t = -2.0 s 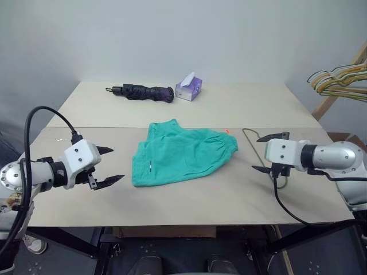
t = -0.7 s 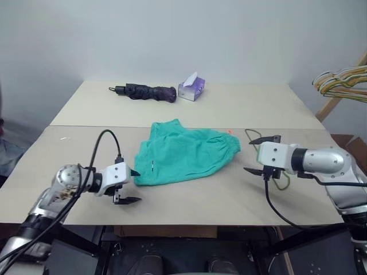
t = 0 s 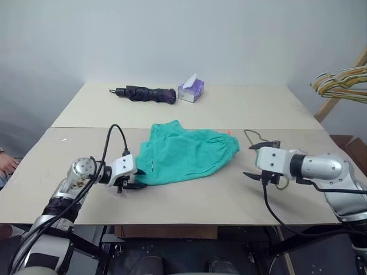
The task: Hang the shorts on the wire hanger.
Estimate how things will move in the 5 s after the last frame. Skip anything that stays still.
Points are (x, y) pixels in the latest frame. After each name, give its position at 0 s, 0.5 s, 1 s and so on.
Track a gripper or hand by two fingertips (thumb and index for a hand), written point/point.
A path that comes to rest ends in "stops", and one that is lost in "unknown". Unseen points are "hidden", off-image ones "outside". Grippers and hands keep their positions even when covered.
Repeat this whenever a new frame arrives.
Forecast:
teal shorts: (182, 154) (177, 152) (174, 152) (173, 152) (171, 161) (170, 130) (166, 72) (165, 156) (162, 168) (161, 169) (159, 170)
green wire hanger: (273, 156) (267, 153) (267, 152) (265, 152) (264, 152) (267, 153) (265, 151) (263, 151) (264, 152) (263, 151) (261, 151)
left gripper: (146, 174)/(147, 185) (138, 178)/(139, 180) (128, 175)/(129, 178) (128, 176)/(128, 179) (115, 189)/(116, 192) (115, 111)/(116, 113) (92, 42)/(93, 45) (106, 192)/(106, 194) (106, 199)/(103, 213) (128, 147)/(132, 174) (155, 133)/(161, 163)
right gripper: (248, 148)/(243, 172) (241, 144)/(237, 167) (218, 142)/(221, 160) (217, 155)/(218, 159) (221, 172)/(222, 175) (223, 126)/(223, 129) (230, 73)/(230, 76) (210, 176)/(212, 180) (210, 185)/(215, 198) (246, 138)/(236, 160) (258, 152)/(248, 160)
human hand: (19, 162)/(17, 170) (10, 166)/(6, 176) (18, 158)/(17, 164) outside outside (24, 147)/(29, 150) outside outside outside outside outside

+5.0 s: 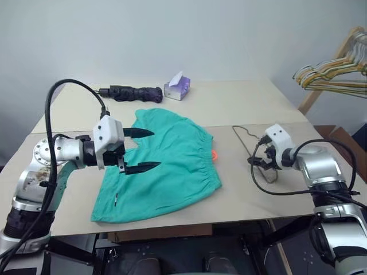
green wire hanger: (261, 151) (259, 150) (256, 152) (252, 136) (228, 106) (198, 94) (191, 92) (189, 96) (182, 88) (176, 76) (169, 65)
left gripper: (155, 133)/(161, 163) (155, 135)/(162, 165) (156, 133)/(164, 164) (155, 125)/(165, 151) (168, 102)/(170, 113) (176, 82)/(174, 90) (172, 86)/(171, 92) (175, 89)/(174, 93) (164, 82)/(164, 85) (151, 71)/(150, 75) (137, 61)/(136, 64)
right gripper: (258, 152)/(248, 160) (249, 165)/(247, 168) (253, 165)/(251, 168) (250, 153)/(249, 156) (233, 134)/(234, 138) (211, 129)/(211, 131) (204, 128)/(205, 131) (205, 125)/(197, 137) (206, 124)/(196, 141) (200, 130)/(193, 142) (193, 135)/(190, 144)

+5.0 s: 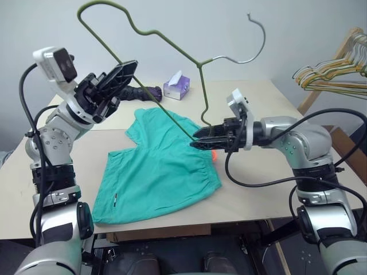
teal shorts: (159, 170) (160, 169) (160, 169) (158, 169) (157, 170) (156, 170) (159, 169) (162, 167) (162, 165) (157, 168) (152, 171)
green wire hanger: (169, 65) (177, 61) (220, 89) (238, 129) (239, 158) (228, 165) (223, 156) (214, 142) (199, 129) (184, 132) (177, 137)
left gripper: (137, 61)/(136, 64) (144, 69)/(145, 74) (144, 123)/(154, 134) (148, 140)/(159, 155) (153, 144)/(163, 162) (155, 146)/(166, 163) (157, 148)/(168, 165) (150, 129)/(163, 147) (140, 96)/(154, 116) (136, 100)/(146, 128) (155, 122)/(152, 142)
right gripper: (193, 135)/(190, 144) (191, 135)/(191, 138) (219, 147)/(220, 149) (241, 174)/(241, 176) (249, 195)/(250, 197) (246, 201)/(246, 203) (241, 187)/(242, 189) (233, 174)/(234, 176) (224, 161)/(225, 163) (217, 158)/(218, 160) (214, 158)/(214, 162)

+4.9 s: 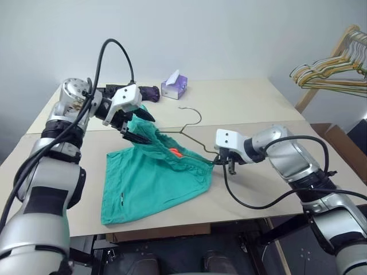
teal shorts: (152, 171) (150, 171) (149, 171) (146, 171) (144, 169) (144, 168) (152, 167) (163, 165) (172, 162) stops
green wire hanger: (177, 137) (175, 136) (173, 134) (170, 131) (168, 125) (166, 124) (164, 127) (165, 130) (169, 129) stops
left gripper: (155, 121)/(152, 143) (152, 124)/(151, 139) (148, 128)/(149, 136) (146, 128)/(147, 132) (143, 124)/(144, 128) (140, 124)/(142, 128) (137, 128)/(138, 131) (136, 130)/(138, 134) (142, 129)/(144, 132) stops
right gripper: (213, 161)/(214, 163) (218, 147)/(215, 156) (223, 133)/(217, 148) (228, 130)/(215, 147) (214, 160)/(201, 169) (200, 159)/(196, 163) (204, 150)/(205, 153) (214, 139)/(214, 141) (208, 130)/(209, 132) (204, 125)/(204, 132) (205, 124)/(203, 135)

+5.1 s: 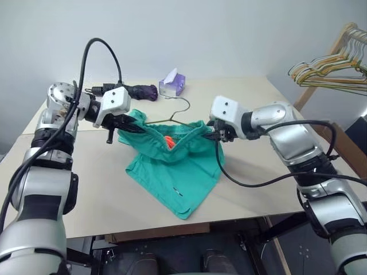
teal shorts: (174, 160) (175, 160) (184, 157) (196, 152) (245, 147) (310, 143) (330, 146) (332, 149) (333, 151) (335, 155) (335, 155)
green wire hanger: (170, 129) (171, 130) (193, 124) (221, 117) (289, 118) (351, 121) hidden hidden hidden hidden hidden
left gripper: (144, 129)/(146, 132) (145, 129)/(147, 132) (144, 107)/(149, 119) (142, 79)/(152, 103) (162, 90)/(171, 116) (176, 89)/(187, 116) (181, 82)/(193, 111) (181, 76)/(192, 106) (181, 71)/(192, 103) (181, 71)/(192, 103) (177, 70)/(188, 102)
right gripper: (206, 124)/(202, 136) (204, 128)/(198, 142) (220, 133)/(216, 139) (239, 135)/(238, 139) (287, 137)/(287, 140) (327, 131)/(327, 133) outside outside outside outside outside

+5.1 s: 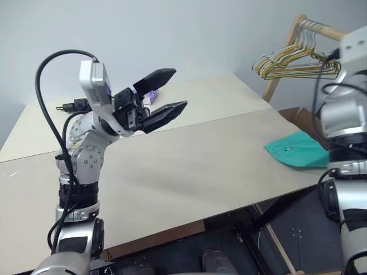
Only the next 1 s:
teal shorts: (335, 155) (342, 163) (350, 174)
left gripper: (176, 70)/(188, 102) (156, 92)/(169, 120) (135, 122)/(149, 144)
right gripper: outside (316, 78)/(296, 87) (252, 110)/(236, 131)

